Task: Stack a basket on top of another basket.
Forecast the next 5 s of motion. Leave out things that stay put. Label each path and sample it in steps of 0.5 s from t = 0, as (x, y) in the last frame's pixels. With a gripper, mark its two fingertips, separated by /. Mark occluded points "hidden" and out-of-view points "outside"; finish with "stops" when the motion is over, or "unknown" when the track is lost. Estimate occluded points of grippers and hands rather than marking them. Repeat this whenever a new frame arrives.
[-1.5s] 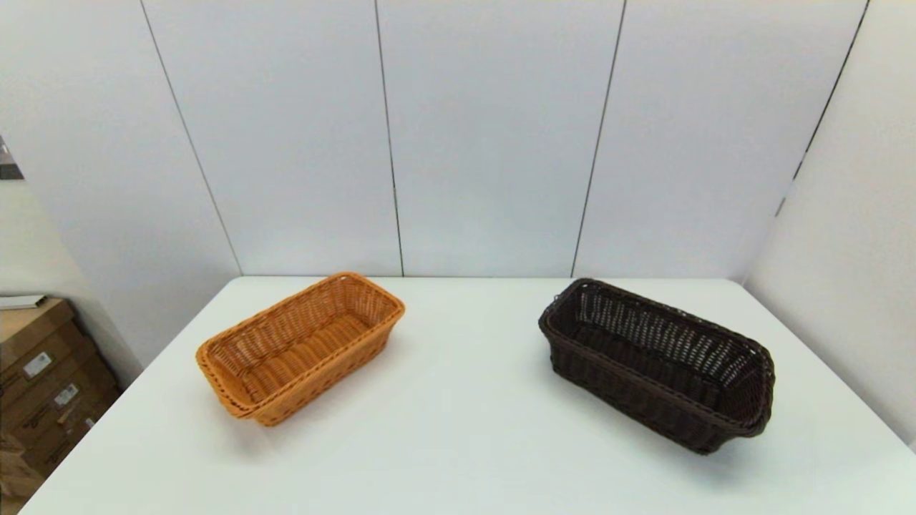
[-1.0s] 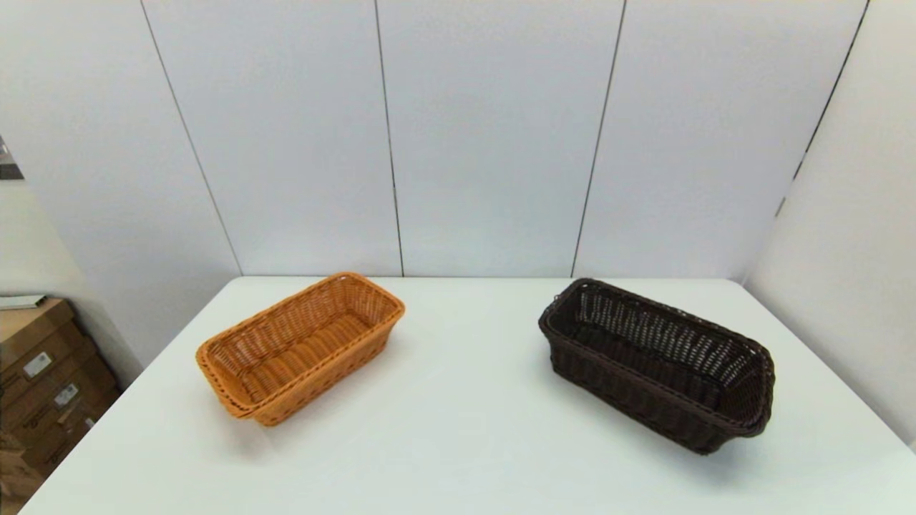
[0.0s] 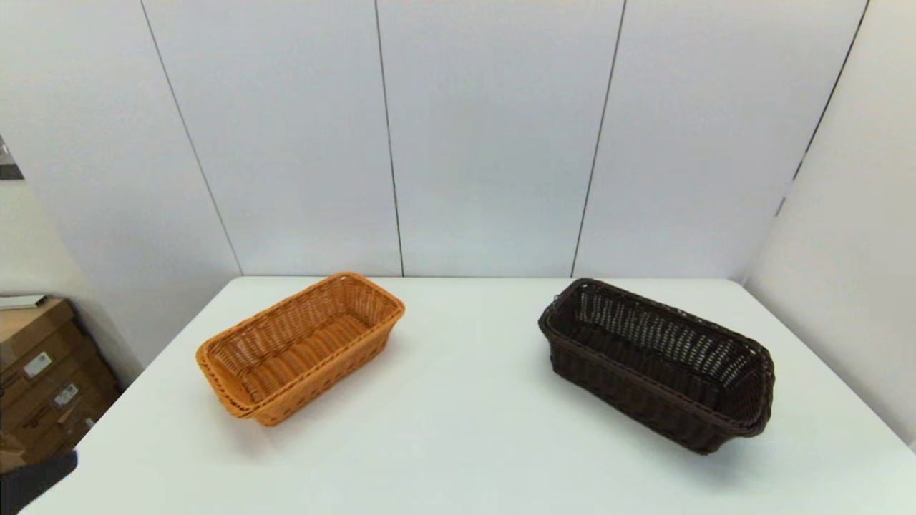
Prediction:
orange wicker basket: (301, 349) (301, 349) (301, 349) (301, 349) (301, 349) (303, 349) (312, 351) (323, 351) (352, 352) (385, 361) (441, 370)
robot's left gripper: outside/(76, 448) (137, 373)/(221, 328) (196, 384)/(261, 338) (213, 397)/(272, 352) (220, 414)/(277, 369) (223, 421)/(278, 377) (241, 407)/(264, 389) (247, 403)/(260, 392) (271, 382)/(284, 372) (294, 381)/(308, 374) (355, 374)/(368, 367)

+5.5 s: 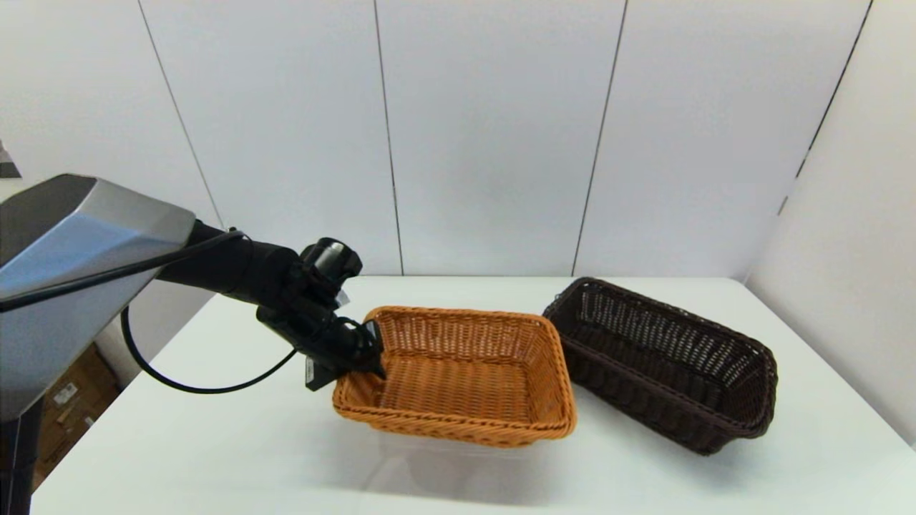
robot's left gripper: (371, 382)/(383, 375) (373, 388)/(386, 381) (360, 387)/(373, 380) (358, 389)/(371, 381) (365, 393)/(378, 386) (370, 395)/(383, 387) (377, 393)/(390, 386) (381, 395)/(394, 387) (378, 397)/(391, 390) (373, 401)/(396, 387) (359, 389)/(402, 363)

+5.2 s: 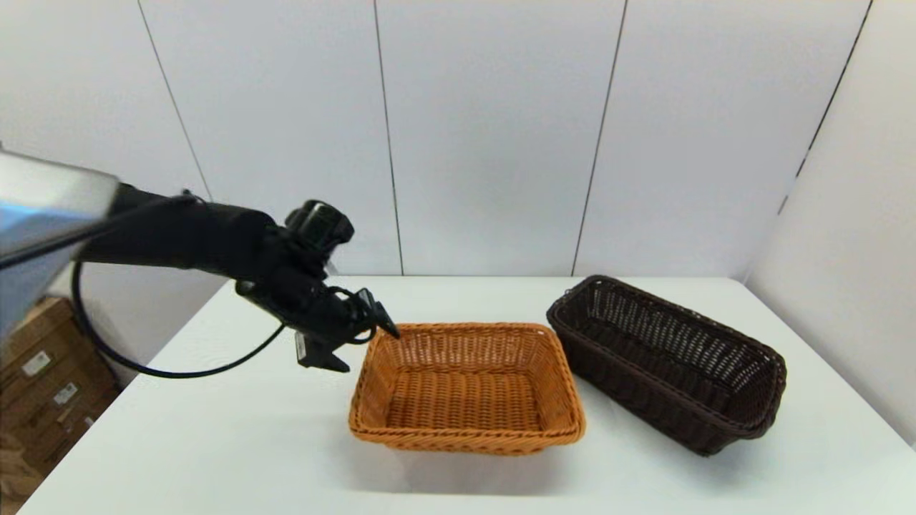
robot's left gripper: (343, 355)/(391, 323) (171, 350)/(256, 307) outside outside outside outside outside stops

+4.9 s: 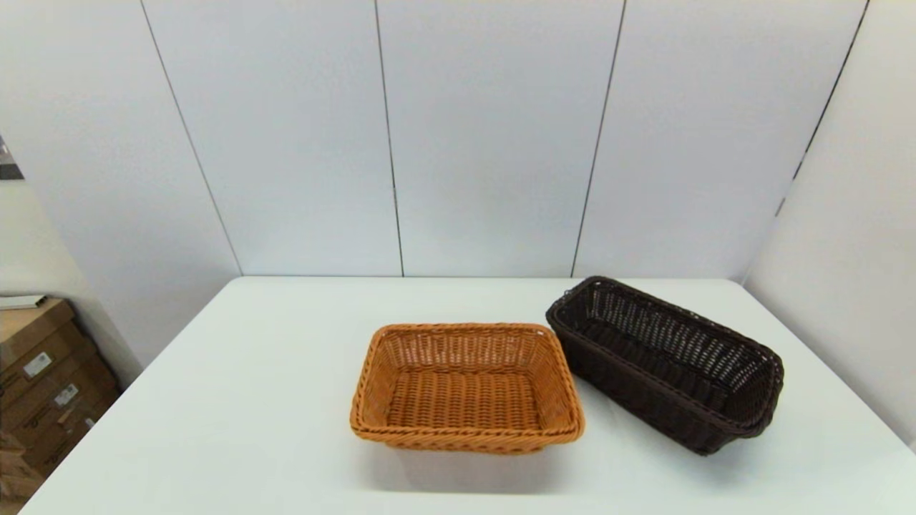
dark brown wicker basket: (667, 363) (667, 363) (667, 363) (667, 363) (667, 363) (667, 363) (668, 363) (674, 357) (683, 343) (693, 320) (682, 280)
robot's right gripper: outside (809, 339)/(902, 377) (759, 355)/(841, 406) (721, 387)/(798, 440) (708, 397)/(782, 449) (705, 401)/(776, 453) (726, 415)/(756, 437) (737, 411)/(746, 419) (744, 395)/(753, 403) (768, 358)/(777, 367) (768, 316)/(777, 325)

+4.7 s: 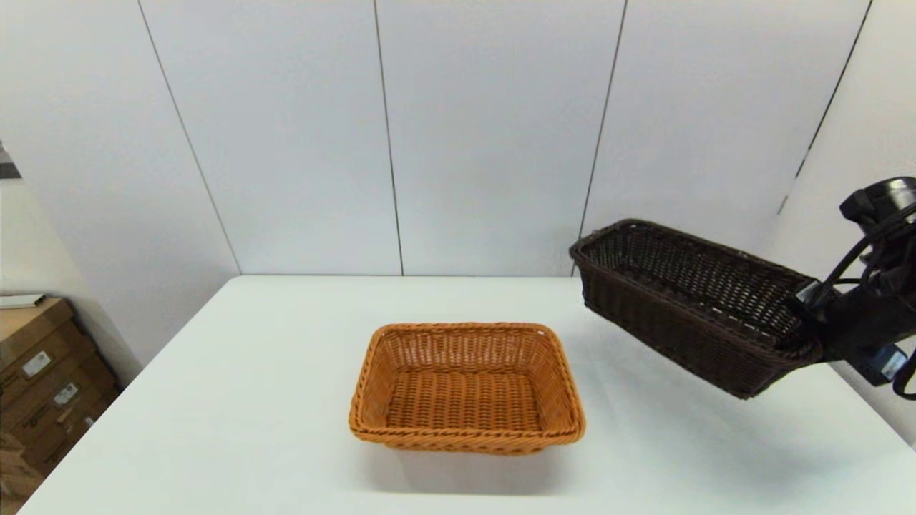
dark brown wicker basket: (698, 305) (674, 267) (603, 308) (546, 334) (503, 348) (476, 354) (467, 352) stops
robot's right gripper: (772, 343)/(781, 352) (748, 310)/(757, 319) (676, 335)/(686, 342) (629, 355)/(639, 360) (587, 357)/(596, 360) (561, 347)/(570, 350) (546, 344)/(555, 347) (544, 346)/(553, 349) stops

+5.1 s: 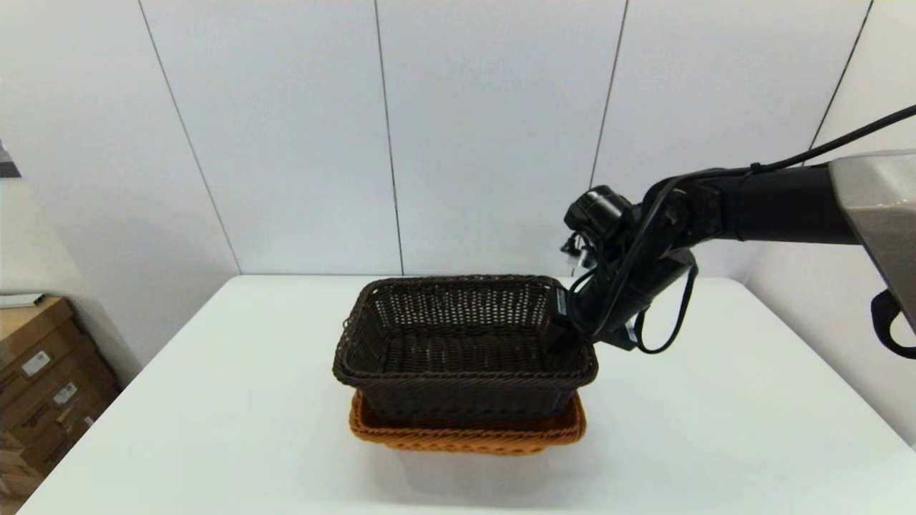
robot's right gripper: (547, 349)/(555, 352) (547, 355)/(555, 358) (546, 361)/(555, 363) (547, 362)/(555, 364) (532, 355)/(570, 369) (570, 268)/(622, 293) (755, 273)/(837, 308) outside outside stops

